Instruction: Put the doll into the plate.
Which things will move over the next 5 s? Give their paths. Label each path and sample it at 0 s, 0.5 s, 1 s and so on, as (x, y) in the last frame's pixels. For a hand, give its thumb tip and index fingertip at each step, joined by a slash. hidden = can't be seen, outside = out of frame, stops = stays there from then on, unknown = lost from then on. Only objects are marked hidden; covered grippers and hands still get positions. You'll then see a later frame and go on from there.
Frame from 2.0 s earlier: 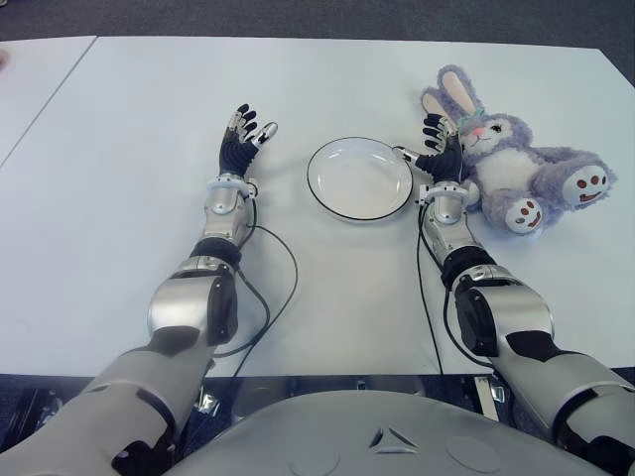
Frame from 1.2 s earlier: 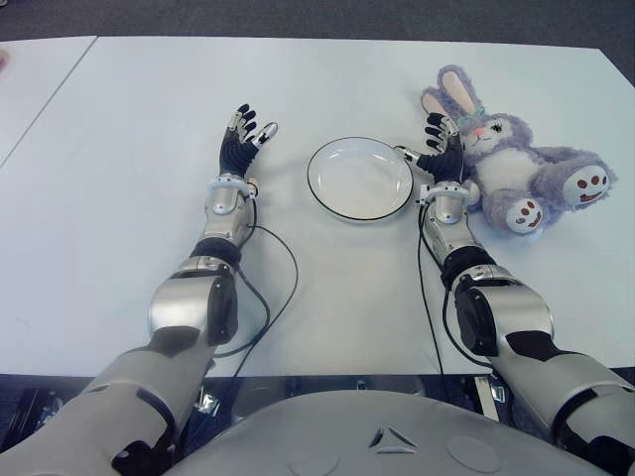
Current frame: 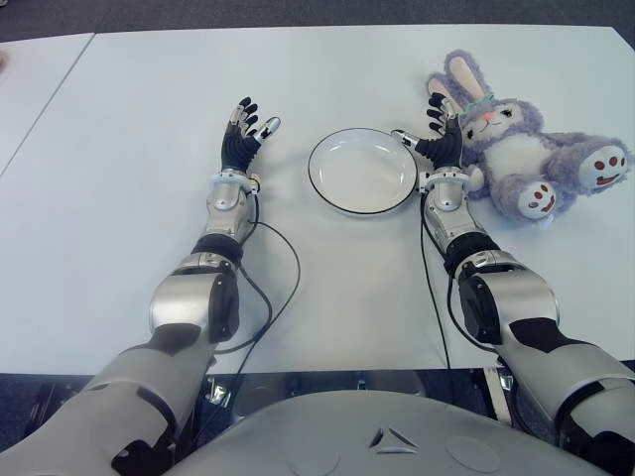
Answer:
purple plush rabbit doll: (528, 150) (539, 139) (540, 131) (546, 120) (549, 117) (552, 120) (556, 126) (559, 130) (563, 133) (567, 136) (569, 137)
white plate with dark rim: (363, 172) (369, 163) (369, 158) (368, 154) (368, 154) (369, 156) (370, 159) (371, 162) (373, 164) stops
left robot hand: (278, 119)/(247, 99) (284, 111)/(252, 90) (285, 108)/(253, 87) (285, 108)/(253, 87) (286, 108)/(254, 88) (286, 109)/(255, 88) (287, 109)/(256, 88) (288, 109)/(256, 88) (290, 110)/(259, 89) stops
right robot hand: (392, 133)/(433, 95) (397, 125)/(438, 83) (402, 126)/(443, 78) (414, 98)/(461, 40) (420, 78)/(474, 11) (420, 71)/(477, 3) (419, 63)/(475, 1) (420, 53)/(475, 0) (428, 37)/(483, 0) (436, 20)/(492, 0) (449, 19)/(506, 0)

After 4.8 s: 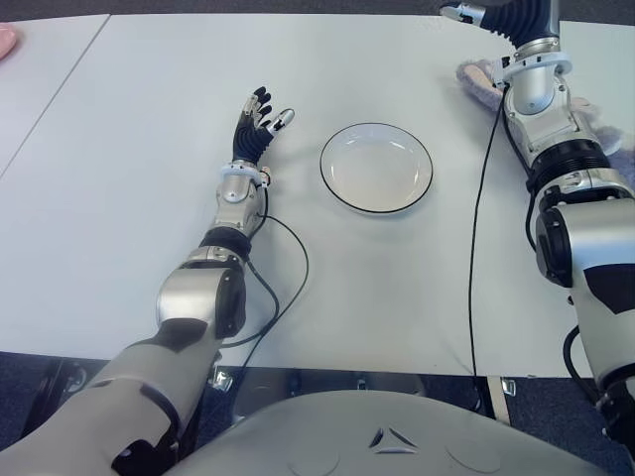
purple plush rabbit doll: (570, 138) (569, 136) (565, 127) (562, 120) (559, 116) (557, 115) (559, 118) (564, 122) (574, 127) (585, 134) (591, 141)
white plate with dark rim: (376, 168) (376, 166) (375, 161) (374, 158) (373, 156) (373, 155) (373, 157) (374, 160) (375, 162) (376, 166) (378, 168)
right robot hand: (440, 10)/(497, 0) (461, 32)/(518, 0) (476, 51)/(523, 0) (488, 69)/(524, 7) (497, 84)/(521, 24) (507, 102)/(520, 49) (517, 109)/(523, 64) (521, 117)/(525, 74) (534, 121)/(538, 78) (550, 128)/(554, 86) (551, 148)/(556, 105)

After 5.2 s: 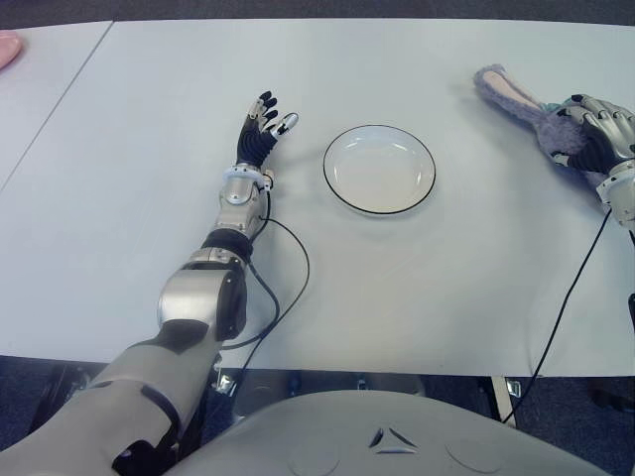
purple plush rabbit doll: (593, 144) (583, 141) (577, 134) (579, 126) (575, 118) (574, 115) (574, 114) (575, 115) (577, 119) (579, 124) (581, 128)
white plate with dark rim: (379, 170) (377, 170) (370, 167) (370, 163) (368, 158) (368, 157) (369, 157) (369, 158) (370, 160) stops
left robot hand: (297, 115)/(268, 93) (293, 116)/(264, 95) (286, 115)/(257, 94) (285, 112)/(255, 91) stops
right robot hand: (552, 157)/(557, 113) (526, 158)/(534, 108) (466, 163)/(466, 129) (452, 155)/(445, 143) (452, 143)/(445, 136) (466, 114)/(464, 102) (483, 81)/(486, 63) (498, 70)/(524, 5) (524, 81)/(559, 11) (549, 91)/(595, 17) (574, 101)/(630, 23)

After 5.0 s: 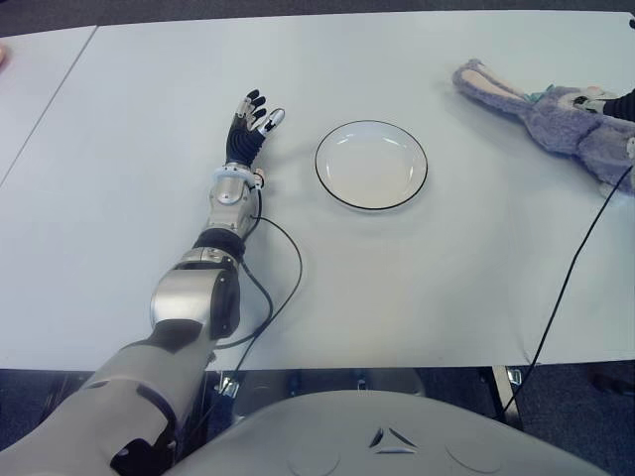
purple plush rabbit doll: (581, 128) (581, 127) (581, 126) (578, 125) (568, 121) (551, 117) (534, 113) (511, 109) (480, 106) (455, 103) (439, 102)
white plate with dark rim: (371, 165) (371, 164) (370, 164) (369, 163) (364, 162) (357, 161) (348, 161) (343, 161) stops
left robot hand: (283, 110)/(255, 92) (281, 109)/(255, 92) (280, 108)/(254, 92) (280, 108)/(254, 92) (276, 111)/(250, 96) (269, 113)/(243, 98) (262, 115)/(236, 100) (258, 115)/(231, 100) (259, 113)/(232, 98) stops
right robot hand: (574, 101)/(630, 23) (586, 111)/(632, 40) (598, 121)/(633, 58) (593, 134)/(633, 77) (574, 136)/(628, 86) (542, 134)/(594, 86) (507, 129)/(555, 84) (474, 126)/(517, 80) (443, 122)/(484, 73) (419, 120)/(457, 69) (404, 121)/(439, 69)

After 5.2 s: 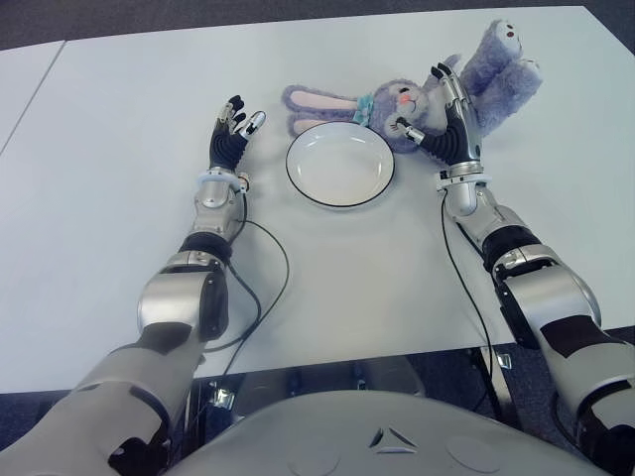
purple plush rabbit doll: (433, 102) (438, 101) (448, 104) (456, 103) (459, 98) (461, 86) (461, 86) (461, 86) (462, 87) (469, 88) (476, 89)
white plate with dark rim: (340, 165) (343, 166) (349, 167) (354, 167) (357, 167) (362, 163) stops
left robot hand: (263, 113)/(237, 98) (266, 113)/(240, 98) (271, 114)/(245, 99) (275, 113)/(249, 98) (278, 111)/(252, 95) (283, 106)/(256, 90) (283, 106)/(256, 89) (283, 107)/(256, 90) (283, 107)/(256, 90) (286, 108)/(259, 91) (289, 109)/(261, 91)
right robot hand: (398, 121)/(433, 68) (401, 138)/(431, 74) (418, 145)/(437, 85) (433, 140)/(445, 80) (443, 115)/(456, 52) (458, 84)/(478, 17) (469, 87)/(484, 26) (474, 105)/(487, 40) (477, 111)/(487, 47) (487, 115)/(495, 49) (496, 119)/(504, 52)

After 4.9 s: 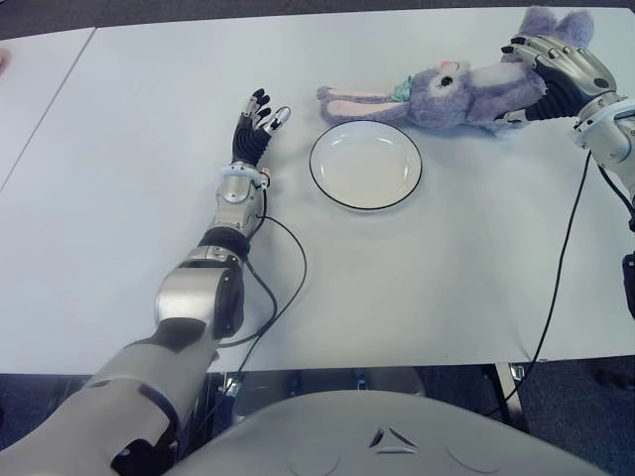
purple plush rabbit doll: (475, 88) (479, 92) (480, 95) (479, 96) (473, 98) (466, 99) (459, 101) (455, 101) stops
right robot hand: (495, 118)/(502, 50) (499, 121)/(506, 59) (501, 124)/(505, 69) (498, 127)/(503, 79) (492, 129)/(497, 82) (484, 128)/(488, 84) (477, 128)/(480, 86) (474, 125)/(477, 86) stops

